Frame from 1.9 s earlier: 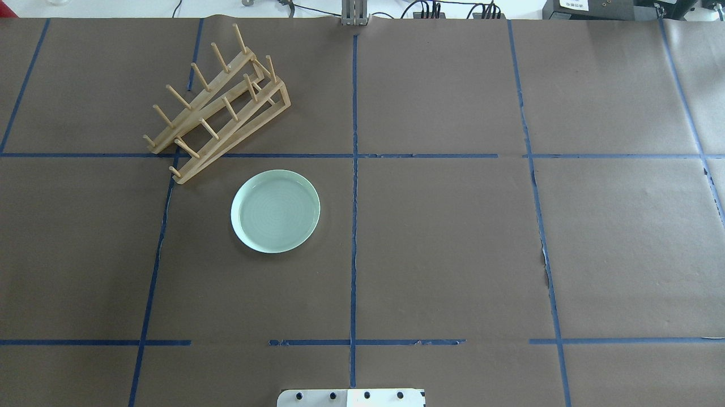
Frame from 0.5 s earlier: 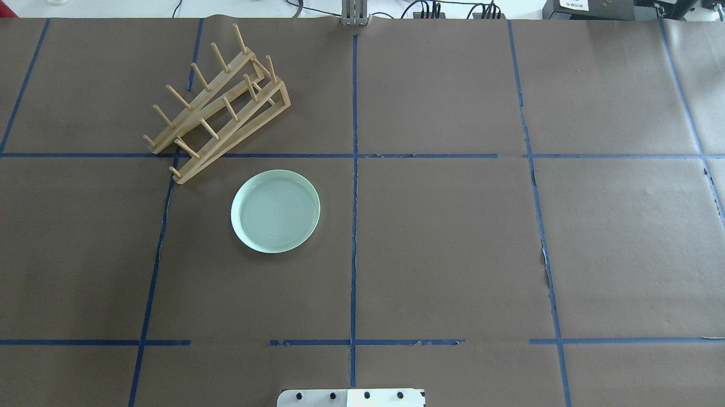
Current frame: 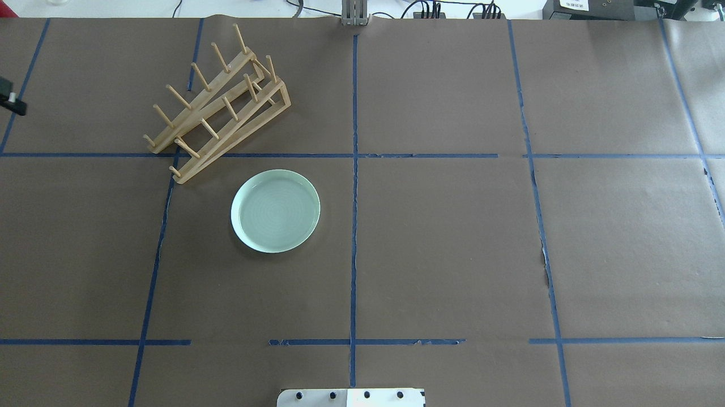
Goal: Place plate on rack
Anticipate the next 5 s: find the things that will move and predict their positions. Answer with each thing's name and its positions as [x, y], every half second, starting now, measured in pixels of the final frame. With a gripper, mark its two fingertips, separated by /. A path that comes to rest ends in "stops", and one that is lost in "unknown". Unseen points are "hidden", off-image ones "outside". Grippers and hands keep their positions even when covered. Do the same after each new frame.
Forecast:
pale green plate: [275, 211] [275, 211] [275, 211] [275, 211] [275, 211] [275, 211] [279, 202] [292, 167] [305, 131] [283, 77] [244, 25]
black robot gripper: outside [256, 150]/[185, 159] [292, 174]/[228, 180] [332, 202]/[281, 204] [328, 206]/[291, 208] [325, 211]/[300, 211] [322, 201]/[308, 201] [324, 149]/[313, 152] [325, 97]/[318, 102] [282, 39]/[276, 45] [232, 1]/[227, 8]

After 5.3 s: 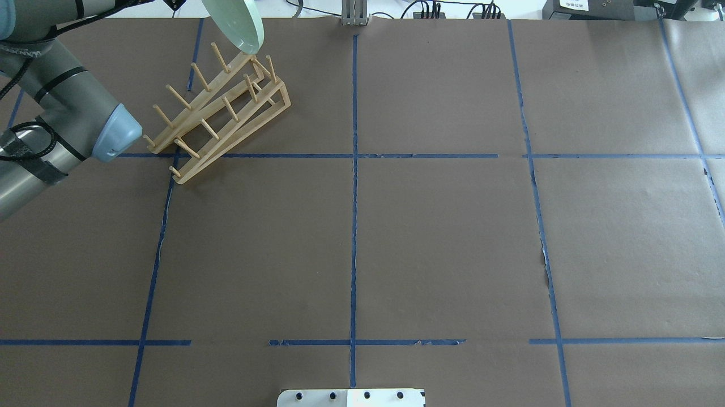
pale green plate: [231, 8] [230, 15] [230, 25] [237, 38] [242, 49] stops
black robot gripper: outside outside [211, 0]/[206, 6] [231, 3]/[224, 11] [241, 14]/[235, 22] [227, 20]/[216, 29] [168, 18]/[144, 32] [108, 16]/[72, 35] [16, 41]/[16, 49] outside outside

